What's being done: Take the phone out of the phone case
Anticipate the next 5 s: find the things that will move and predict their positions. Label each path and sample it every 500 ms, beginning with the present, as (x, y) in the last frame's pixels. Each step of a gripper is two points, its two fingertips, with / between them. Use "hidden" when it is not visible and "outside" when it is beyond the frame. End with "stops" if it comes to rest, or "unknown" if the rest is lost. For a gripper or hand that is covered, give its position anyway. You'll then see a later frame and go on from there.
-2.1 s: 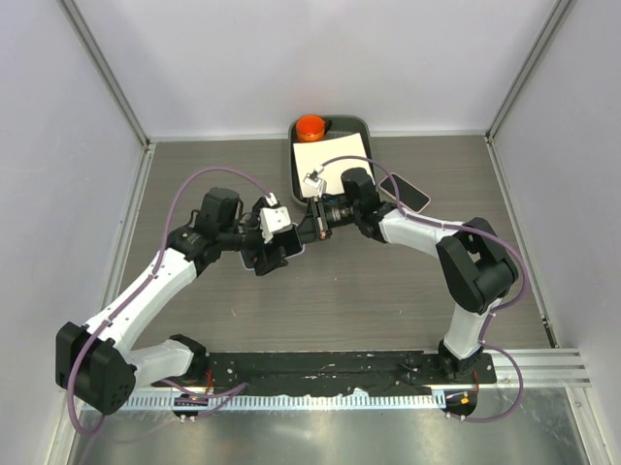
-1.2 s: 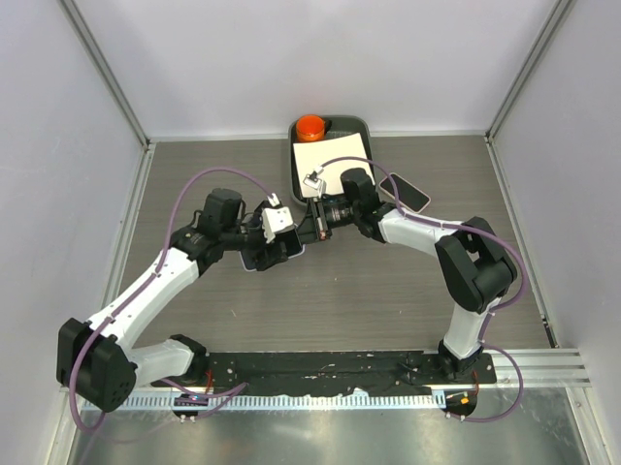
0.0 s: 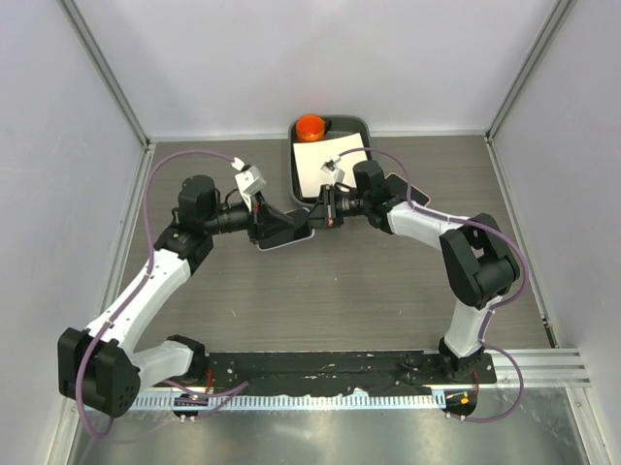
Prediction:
black phone: (285, 230) (280, 235) (274, 246) (270, 253) (269, 253) (269, 252) (268, 251) (268, 250) (269, 249) (267, 231) (253, 220)
lavender phone case: (285, 230) (281, 235) (275, 246) (270, 253) (269, 253) (269, 252) (268, 251) (269, 250) (270, 250) (281, 240) (292, 235)
robot's left gripper: (293, 221)/(294, 224) (283, 218)/(296, 249) (281, 221)/(292, 255) (284, 228)/(292, 262) (285, 229)/(293, 263) (285, 229)/(294, 261) (285, 232)/(292, 256) (283, 230)/(293, 255) (283, 225)/(295, 245) (278, 203)/(291, 221) (262, 196)/(281, 209)
robot's right gripper: (299, 228)/(300, 228) (298, 230)/(299, 230) (288, 246)/(289, 246) (286, 248)/(287, 248) (286, 249)/(286, 249) (285, 248)/(286, 248) (284, 246)/(284, 246) (285, 244)/(286, 244) (288, 240)/(288, 240) (295, 232)/(296, 232) (302, 233)/(303, 233)

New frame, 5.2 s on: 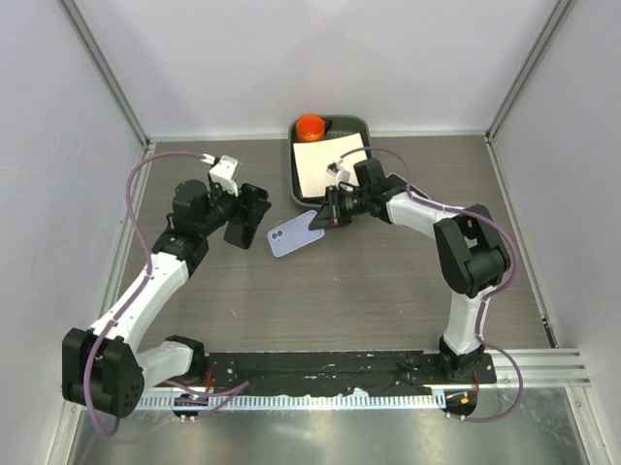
black phone: (246, 216) (236, 233) (241, 226) (243, 216) (244, 210) (245, 210) (246, 213) (248, 216) stops
lavender phone case: (296, 233) (305, 223) (307, 214) (311, 204) (311, 203) (311, 203) (311, 204) (311, 204) (311, 204) (293, 227) (288, 239)
robot's left gripper: (246, 192)/(269, 202) (230, 212)/(254, 214) (235, 213)/(258, 215) (238, 207)/(259, 206) (240, 203)/(262, 202) (241, 203)/(262, 200) (239, 206)/(262, 202) (236, 208)/(263, 205) (235, 192)/(264, 190) (268, 184)/(286, 194) (284, 215)/(290, 229)
robot's right gripper: (311, 228)/(312, 228) (320, 218)/(321, 218) (323, 209)/(323, 210) (328, 201)/(328, 201) (328, 201)/(328, 201) (328, 201)/(328, 201) (328, 201)/(328, 201) (328, 201)/(328, 201) (328, 201)/(328, 201) (311, 219)/(311, 219) (305, 229)/(306, 229)

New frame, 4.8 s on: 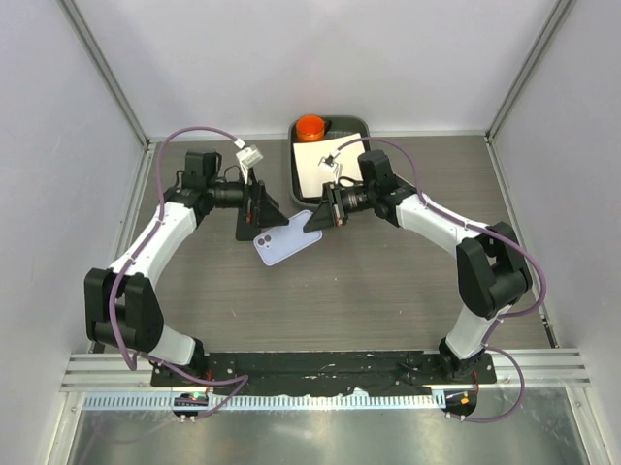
lavender phone case: (288, 238) (288, 241) (288, 244) (250, 222) (220, 217) (213, 218) stops
robot's left gripper: (280, 207)/(290, 220) (289, 230)/(291, 239) (289, 235)/(289, 236) (243, 207)/(244, 208) (210, 211)/(211, 211) (207, 214)/(208, 214) (206, 211)/(207, 211) (202, 211)/(208, 210) (191, 215)/(211, 212) (184, 193)/(215, 189) (189, 199)/(221, 202)
robot's right gripper: (305, 230)/(305, 229) (306, 232)/(306, 231) (305, 231)/(310, 228) (320, 200)/(331, 196) (320, 200)/(331, 197) (320, 200)/(331, 197) (320, 200)/(331, 197) (320, 200)/(331, 197) (320, 200)/(331, 197) (337, 187)/(356, 177) (397, 175)/(422, 163)

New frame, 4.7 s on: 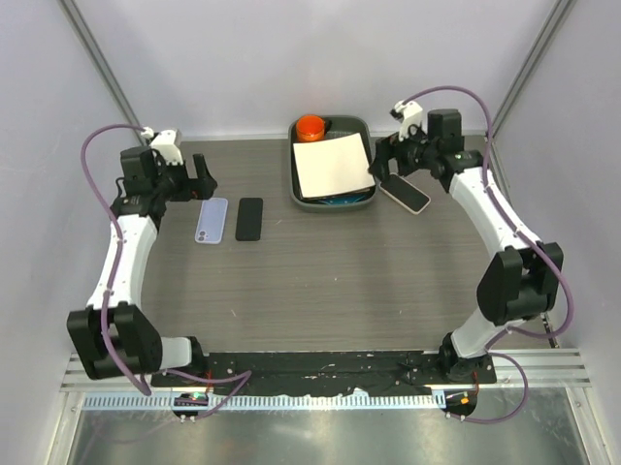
phone in pink case: (405, 193) (405, 193) (405, 193) (404, 193) (403, 194) (403, 203) (399, 224) (381, 246) (363, 267) (351, 282) (351, 282)
robot's left gripper: (184, 183)/(216, 183) (194, 216)/(225, 221) (195, 223)/(227, 228) (196, 224)/(227, 230) (195, 224)/(226, 230) (201, 225)/(230, 231) (222, 231)/(248, 239) (256, 233)/(273, 247) (271, 242)/(284, 256) stops
robot's right gripper: (371, 171)/(395, 158) (401, 189)/(424, 176) (409, 201)/(427, 184) (403, 210)/(420, 193) (402, 208)/(416, 196) (403, 213)/(418, 198) (405, 251)/(418, 233) (386, 294)/(391, 271) (369, 302)/(374, 279) (354, 298)/(362, 273) (349, 295)/(358, 269)

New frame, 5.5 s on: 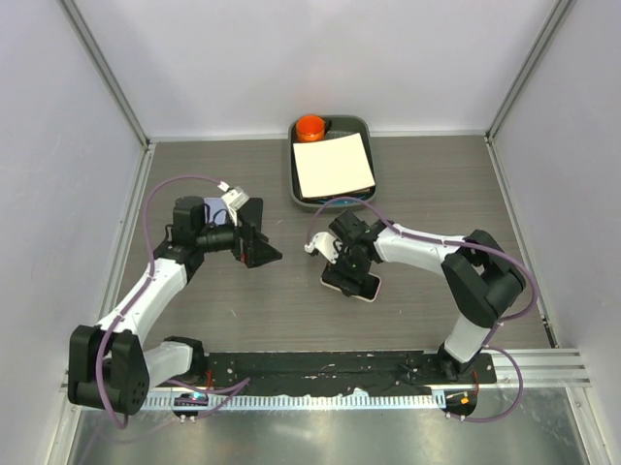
phone in pink case: (350, 282) (343, 268) (320, 258) (303, 255) (295, 255) (291, 255) (293, 248) (299, 230) (302, 212) (300, 209) (297, 206)
robot's left gripper: (268, 240)/(281, 254) (273, 246)/(284, 257) (280, 248)/(291, 258) (283, 251)/(294, 261) (286, 253)/(293, 260) (288, 255)/(290, 256) (288, 252)/(290, 253) (294, 217)/(295, 220) (295, 214)/(295, 216) (291, 209)/(292, 211) (288, 206)/(289, 208)
robot's right gripper: (349, 292)/(356, 270) (342, 277)/(350, 252) (319, 266)/(325, 238) (306, 268)/(310, 240) (295, 267)/(300, 238) (294, 266)/(300, 237) (298, 264)/(305, 231) (336, 193)/(358, 161) (333, 163)/(344, 151) (330, 168)/(332, 164) (325, 174)/(325, 170)

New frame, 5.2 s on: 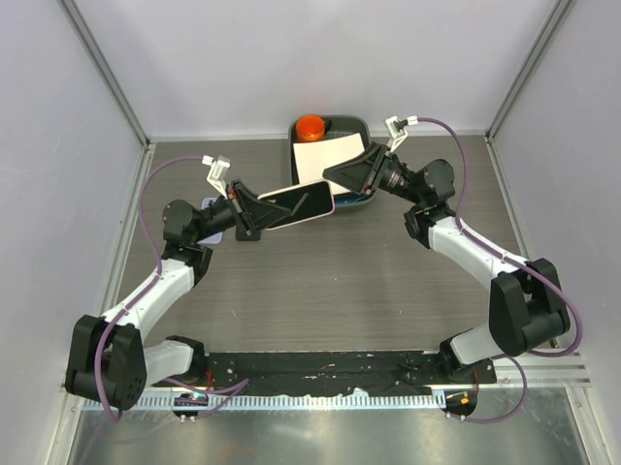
phone in pink case: (296, 204) (296, 205) (295, 206) (294, 207) (293, 208) (291, 210) (287, 209) (284, 210) stops
robot's left gripper: (288, 206)/(289, 208) (288, 208)/(288, 209) (288, 208)/(288, 210) (287, 209)/(288, 212) (286, 212)/(286, 214) (286, 214)/(286, 217) (282, 212)/(283, 215) (279, 212)/(280, 214) stops
robot's right gripper: (324, 173)/(324, 170) (318, 178)/(318, 176) (318, 176)/(318, 176) (316, 178)/(316, 178) (315, 179)/(314, 179) (313, 178)/(312, 179) (307, 177)/(306, 177) stops

